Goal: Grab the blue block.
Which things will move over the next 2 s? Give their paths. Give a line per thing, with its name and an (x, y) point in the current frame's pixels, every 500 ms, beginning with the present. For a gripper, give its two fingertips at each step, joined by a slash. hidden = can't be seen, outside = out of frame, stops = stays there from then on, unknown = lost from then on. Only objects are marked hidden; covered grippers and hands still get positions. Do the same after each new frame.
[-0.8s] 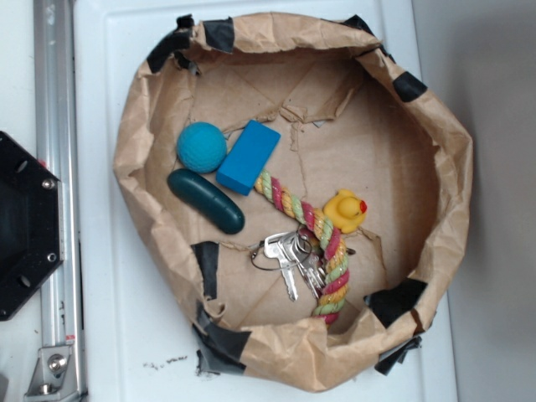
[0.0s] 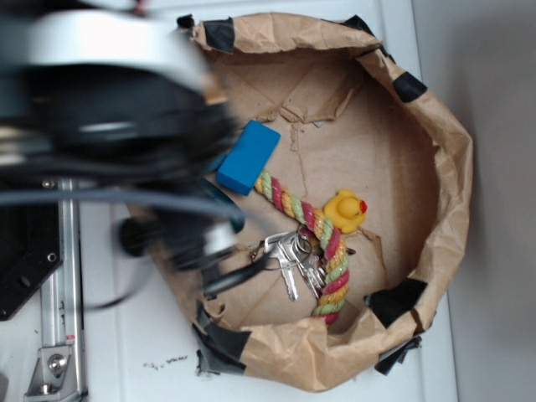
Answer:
blue block: (248, 157) (248, 157) (243, 159) (237, 163) (236, 164)
multicolored twisted rope: (320, 229) (320, 229) (315, 232) (310, 234) (311, 234)
black robot gripper: (172, 134)/(193, 193) (238, 115)/(272, 161) (249, 117)/(289, 157) (222, 137)/(256, 171) (227, 145)/(254, 173)

